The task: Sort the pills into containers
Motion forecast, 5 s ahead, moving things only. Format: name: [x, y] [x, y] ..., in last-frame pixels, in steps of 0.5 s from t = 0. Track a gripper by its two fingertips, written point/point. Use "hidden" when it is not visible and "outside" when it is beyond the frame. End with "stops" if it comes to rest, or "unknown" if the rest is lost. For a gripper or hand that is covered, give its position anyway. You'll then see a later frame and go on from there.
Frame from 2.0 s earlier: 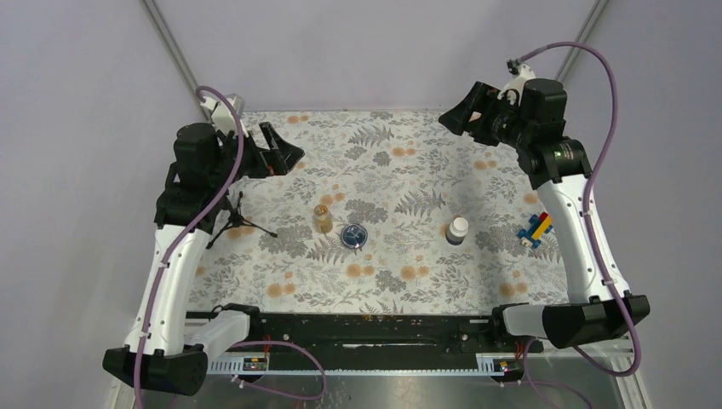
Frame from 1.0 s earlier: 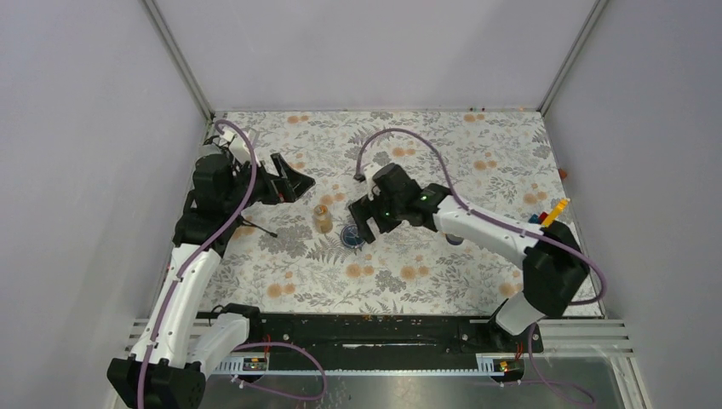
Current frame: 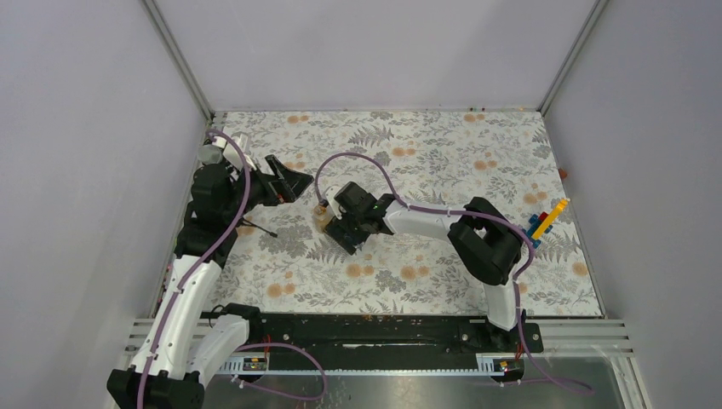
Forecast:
robot's left gripper: [289, 179]/[312, 176] [290, 187]/[313, 184] [317, 205]/[339, 208] [349, 208]/[368, 223] [365, 213]/[378, 234] [369, 210]/[382, 234] [364, 209]/[379, 236] [371, 210]/[386, 237] [372, 208]/[385, 233] [372, 210]/[384, 233] [372, 215]/[383, 239]
robot's right gripper: [346, 247]/[363, 225] [346, 242]/[363, 225] [361, 223]/[380, 219] [364, 211]/[377, 216] [365, 209]/[375, 217] [365, 209]/[375, 218] [367, 215]/[378, 224] [366, 211]/[377, 221] [366, 212]/[377, 223] [366, 212]/[376, 223] [368, 216]/[382, 225]

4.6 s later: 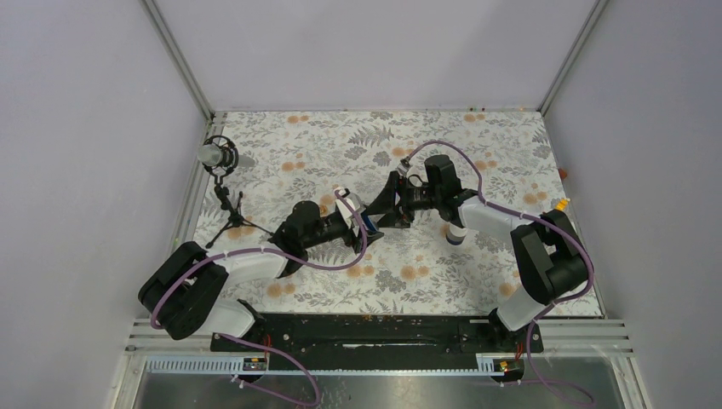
round blue pill organizer: [369, 221] [374, 237] [379, 250] stops
robot's left gripper: [372, 210]/[384, 233] [374, 220]/[384, 244] [386, 240]/[393, 263] stops
robot's right gripper: [366, 212]/[376, 223] [372, 215]/[389, 223] [392, 228]/[408, 229] [391, 242]/[403, 241] [389, 245]/[400, 245] [387, 245]/[399, 244] [389, 242]/[391, 242] [390, 242]/[391, 242] [398, 241]/[399, 241] [401, 248]/[408, 246] [396, 239]/[404, 237]

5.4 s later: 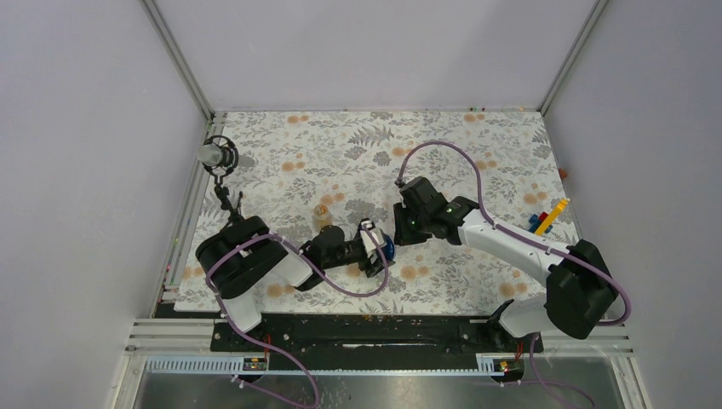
round blue pill organizer: [385, 247] [384, 247] [383, 247] [382, 246] [382, 245] [381, 243] [381, 241] [381, 240] [381, 240] [388, 224] [396, 204]
robot's left gripper: [387, 237]/[395, 260] [386, 237]/[395, 260] [385, 236]/[394, 259] [386, 236]/[395, 259] [385, 236]/[394, 259] [383, 233]/[393, 257] [383, 232]/[392, 256] [384, 231]/[393, 255] [383, 231]/[393, 254] [376, 203]/[396, 231] [364, 174]/[393, 179]
robot's right gripper: [396, 241]/[401, 240] [395, 241]/[400, 240] [393, 240]/[401, 238] [394, 243]/[399, 241] [391, 244]/[400, 240] [389, 240]/[398, 239] [392, 238]/[399, 237] [389, 238]/[391, 238] [390, 238]/[390, 238] [406, 217]/[406, 217] [410, 201]/[410, 201]

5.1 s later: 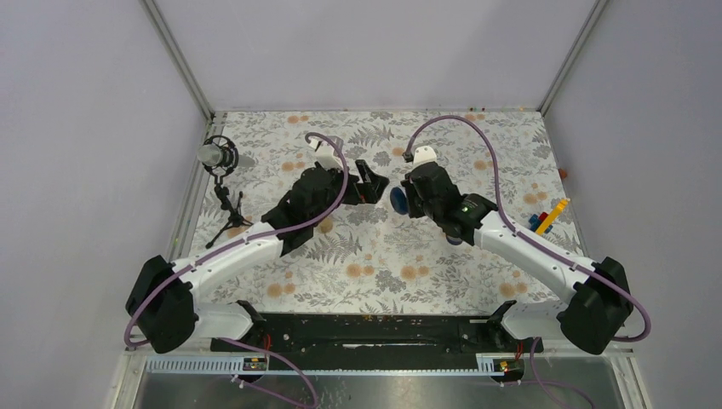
round blue pill organizer: [398, 200] [398, 199] [396, 201] [390, 206] [384, 211] [391, 217] [386, 213] [374, 211] stops
robot's left gripper: [360, 179]/[388, 180] [376, 198]/[398, 189] [384, 196]/[400, 188] [374, 201]/[385, 198] [358, 203]/[377, 199] [344, 191]/[367, 188] [331, 198]/[355, 196] [322, 205]/[345, 202] [317, 201]/[344, 198] stops
robot's right gripper: [410, 198]/[410, 198] [408, 193]/[408, 193] [406, 195]/[406, 195] [407, 197]/[407, 197] [405, 198]/[405, 198] [414, 207]/[414, 207] [399, 199]/[399, 198] [387, 190]/[388, 189] [388, 198]/[404, 183] [444, 199]/[477, 195] [453, 218]/[478, 220]

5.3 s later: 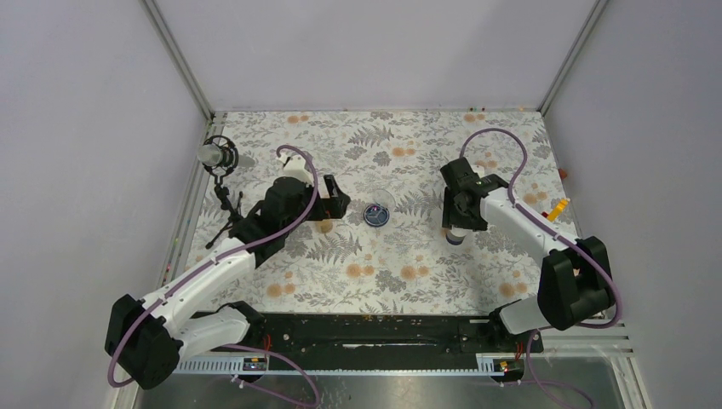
white pill bottle: [457, 230] [457, 230] [455, 230] [413, 230] [397, 230] [395, 228] [392, 218] [388, 213] [386, 210] stops
robot's left gripper: [319, 199]/[349, 198] [332, 197]/[360, 199] [350, 201]/[375, 208] [381, 218]/[398, 238] [401, 227]/[407, 245] [401, 228]/[407, 242] [398, 217]/[406, 228] [397, 214]/[403, 227] [396, 208]/[400, 223] [392, 203]/[397, 216] [395, 214]/[395, 230]
robot's right gripper: [453, 227]/[474, 228] [452, 226]/[472, 228] [453, 224]/[468, 225] [419, 223]/[431, 223] [405, 225]/[413, 224] [402, 221]/[416, 218] [395, 205]/[406, 207] [391, 207]/[399, 201] [383, 197]/[403, 185] [380, 189]/[391, 186] [380, 209]/[390, 195]

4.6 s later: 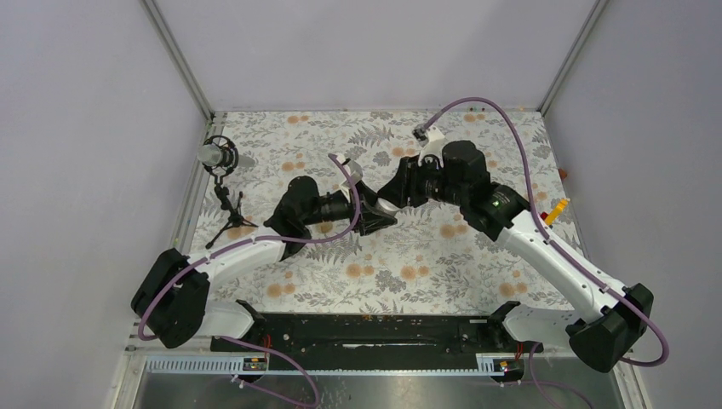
robot's right gripper: [379, 192]/[389, 188] [379, 201]/[394, 188] [377, 181]/[393, 181] [379, 186]/[390, 183] [383, 206]/[394, 191] [380, 183]/[393, 182] [380, 184]/[396, 183] [374, 185]/[394, 183] [384, 190]/[393, 187] [392, 199]/[397, 191] [388, 183]/[407, 174]

